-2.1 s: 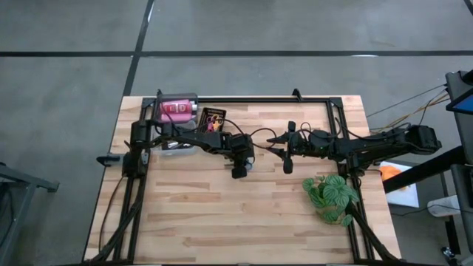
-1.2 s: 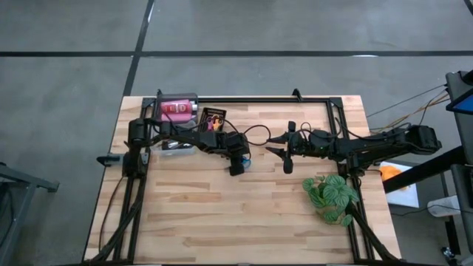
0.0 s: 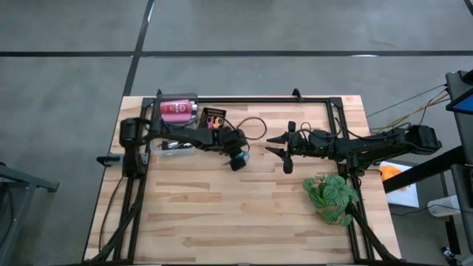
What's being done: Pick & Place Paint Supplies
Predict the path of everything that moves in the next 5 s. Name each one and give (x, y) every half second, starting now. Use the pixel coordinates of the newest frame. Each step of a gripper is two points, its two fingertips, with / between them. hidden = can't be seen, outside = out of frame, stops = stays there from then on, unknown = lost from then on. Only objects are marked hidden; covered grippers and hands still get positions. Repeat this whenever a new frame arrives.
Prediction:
blue-handled scissors: (238, 158) hidden hidden (213, 120) (212, 123) (211, 125) (210, 127) (210, 127) hidden (210, 126) (210, 126)
robot's left gripper: (241, 151)/(241, 151) (228, 124)/(229, 124) (214, 107)/(214, 107) (210, 114)/(210, 114) (208, 119)/(208, 119) (207, 119)/(210, 120) (210, 117)/(214, 118) (222, 115)/(225, 117) (237, 130)/(237, 130) (227, 145)/(227, 145) (196, 158)/(196, 158)

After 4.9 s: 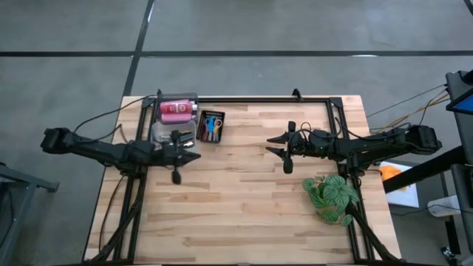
robot's left gripper: (202, 155)/(202, 155) (183, 157)/(183, 157) (188, 163)/(188, 163) stops
robot's right gripper: (265, 147)/(266, 141) (265, 147)/(266, 141) (265, 147)/(266, 141) (265, 147)/(266, 141) (268, 151)/(268, 145) (289, 153)/(289, 147) (296, 155)/(295, 149) (299, 156)/(298, 150) (295, 158)/(295, 153) stops

